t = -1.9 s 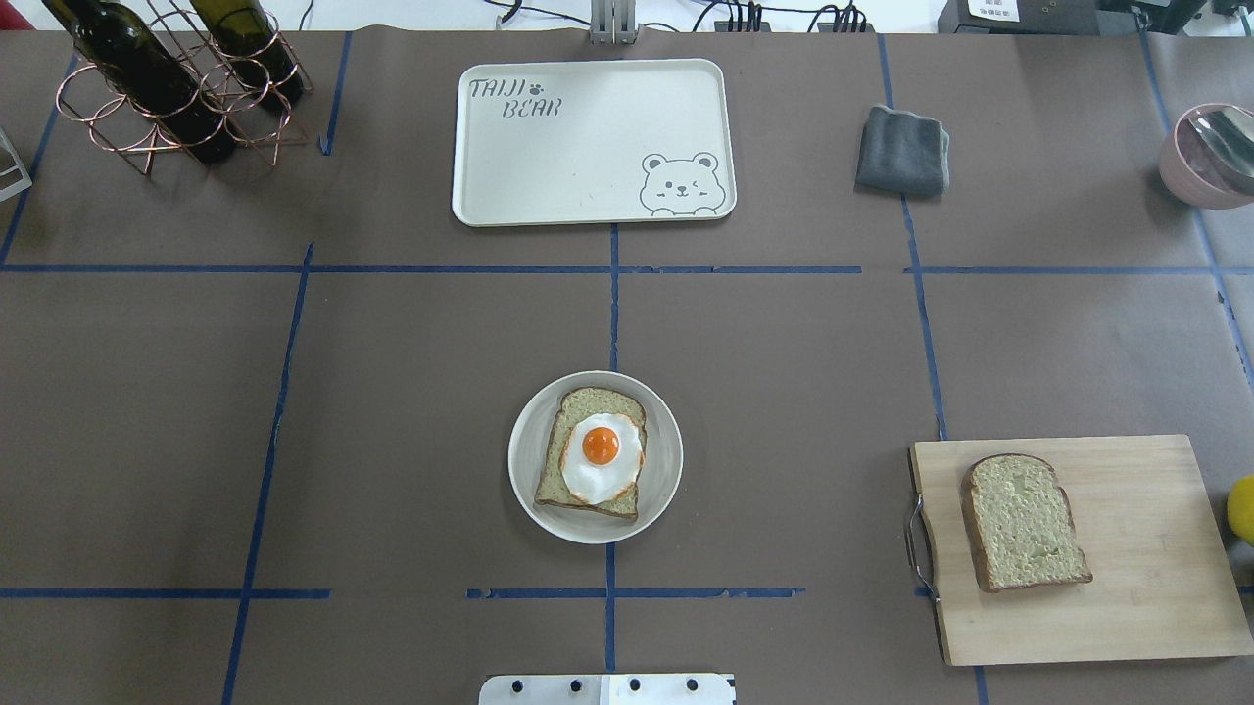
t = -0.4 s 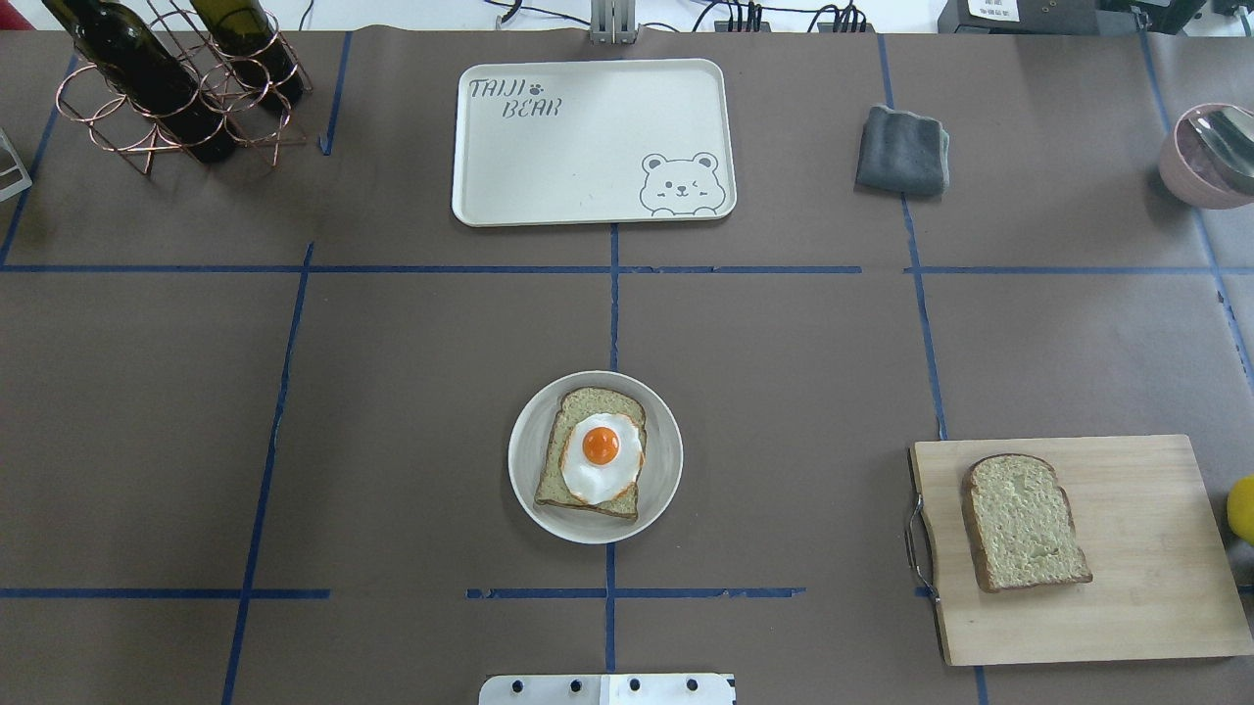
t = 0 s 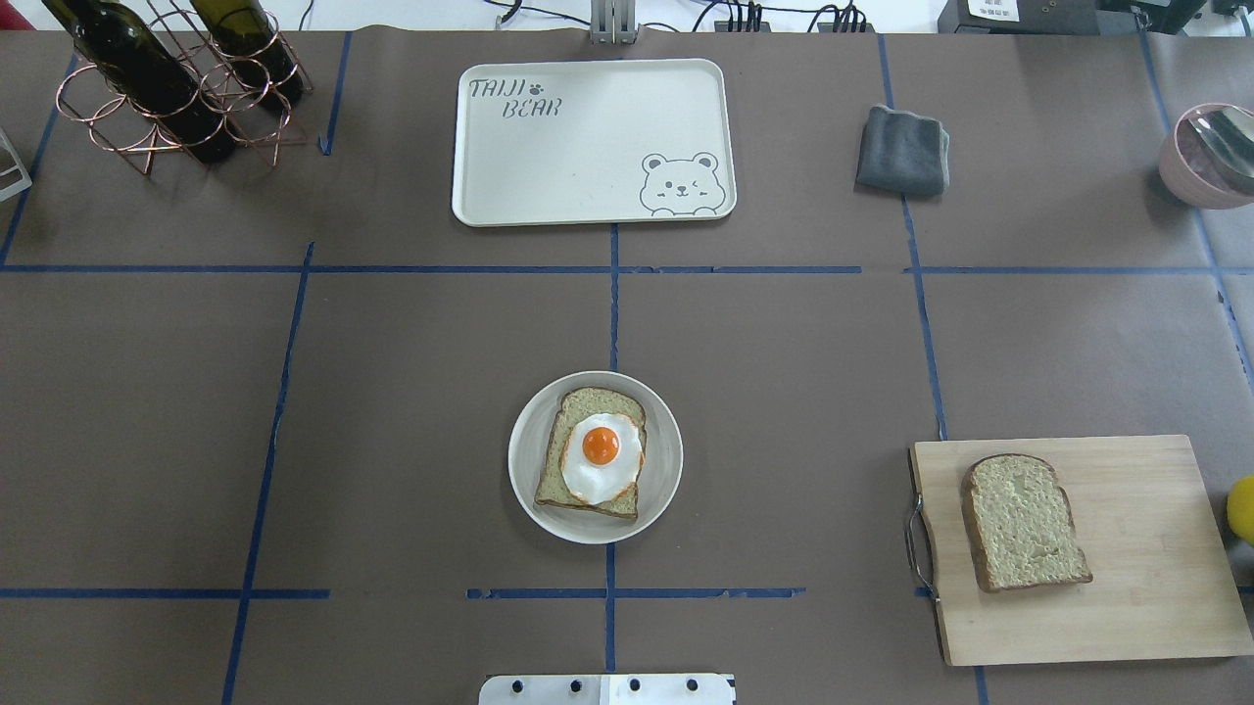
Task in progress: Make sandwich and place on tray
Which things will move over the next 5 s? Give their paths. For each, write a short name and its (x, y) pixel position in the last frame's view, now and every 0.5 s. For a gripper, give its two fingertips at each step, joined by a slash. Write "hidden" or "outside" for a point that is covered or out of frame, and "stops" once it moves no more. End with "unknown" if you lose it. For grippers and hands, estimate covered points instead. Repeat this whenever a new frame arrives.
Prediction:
robot's right gripper: outside outside (1148, 450)/(1213, 453) (1069, 488)/(1132, 490) (1042, 509)/(1100, 508) (1046, 513)/(1094, 512) (1051, 516)/(1089, 515) (1051, 521)/(1084, 520) (1058, 525)/(1069, 524) (1057, 522)/(1064, 522) (1047, 522)/(1052, 522)

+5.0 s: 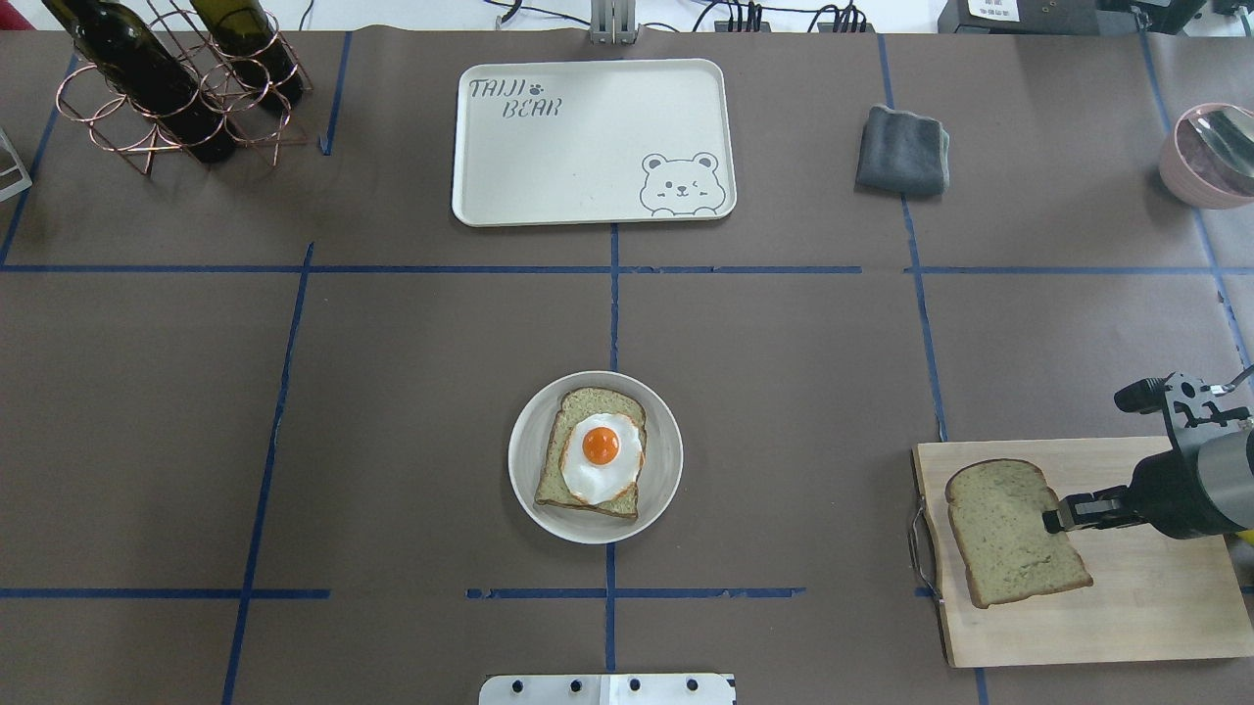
plain bread slice: (1013, 533) (932, 497) (758, 461) (609, 436) (588, 449) stops
robot's left gripper: outside outside outside outside outside outside outside outside (119, 319)/(170, 321) (416, 407)/(473, 396) (500, 461)/(535, 456)
robot's right gripper: (1048, 522)/(1053, 522) (977, 493)/(981, 494) (780, 434)/(784, 436) (643, 435)/(648, 437) (629, 451)/(634, 453) (627, 454)/(634, 457) (609, 440)/(657, 462) (686, 392)/(752, 427) (883, 361)/(948, 391) (1023, 363)/(1087, 384) (1037, 367)/(1101, 386)

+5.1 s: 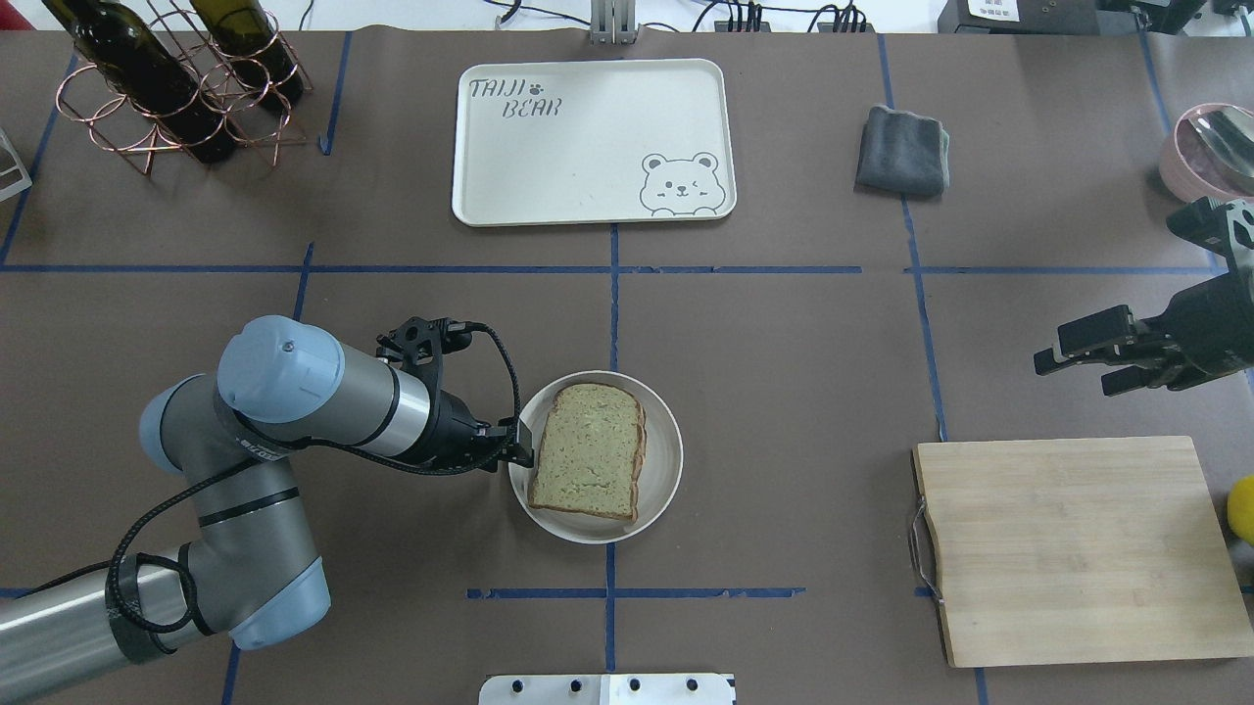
plain bread slice: (588, 452) (588, 452) (588, 452) (590, 451) (599, 438) (607, 373) (603, 267) (594, 190) (589, 140) (588, 119) (588, 117)
round white plate: (596, 456) (596, 456) (596, 456) (597, 455) (605, 445) (613, 381) (607, 272) (594, 195) (588, 145) (588, 123) (589, 123)
bread slice with fried egg: (594, 454) (594, 454) (594, 454) (595, 453) (603, 442) (611, 377) (607, 272) (597, 195) (591, 146) (590, 125) (591, 125)
robot's left gripper: (499, 464)/(534, 459) (496, 457)/(527, 452) (510, 457)/(537, 453) (519, 461)/(529, 460) (529, 455)/(532, 455) (537, 407)/(540, 406) (546, 282)/(549, 281) (537, 208)/(540, 206) (525, 182)/(528, 180) (531, 160)/(533, 158) (536, 156)/(539, 154)

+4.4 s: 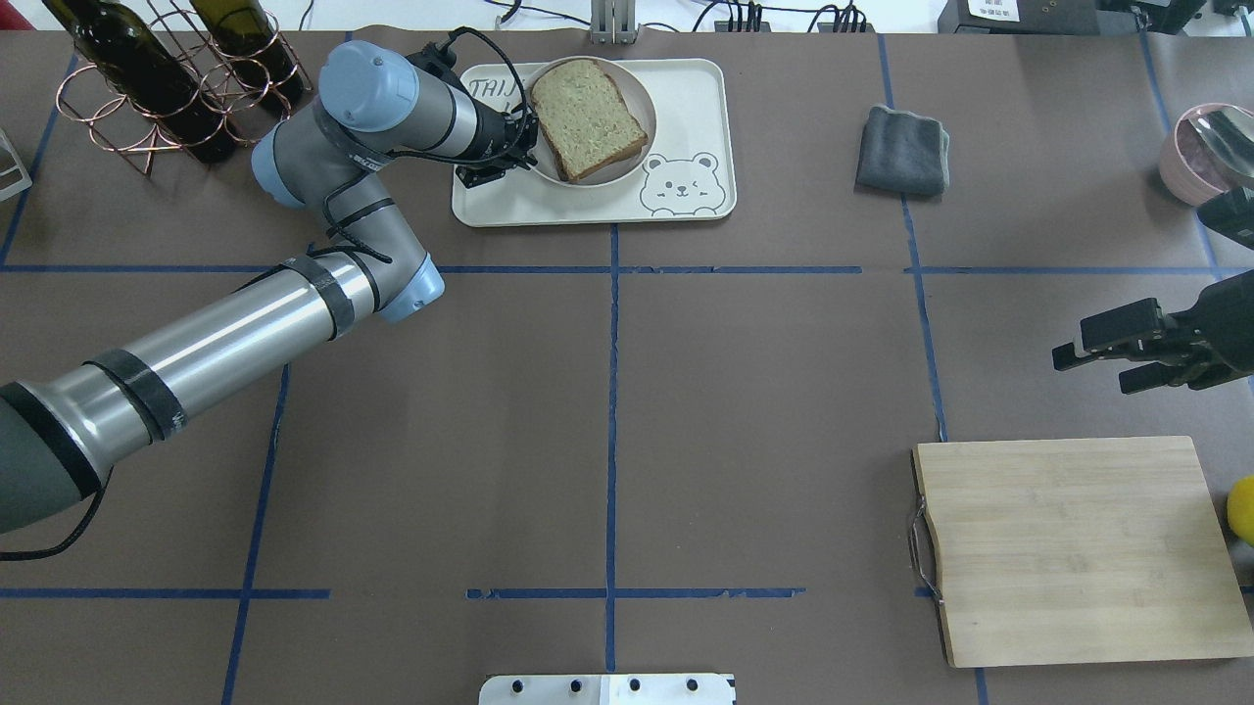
robot's left gripper: (531, 163)/(533, 161) (535, 156)/(538, 154) (533, 163)/(551, 147) (453, 189)/(509, 160) (292, 212)/(356, 217) (36, 211)/(98, 245) outside outside outside outside outside
robot's right gripper: (1056, 362)/(1118, 383) (1061, 365)/(1124, 387) (1066, 370)/(1129, 393) (1105, 357)/(1169, 383) (1229, 390)/outside outside outside outside outside outside outside

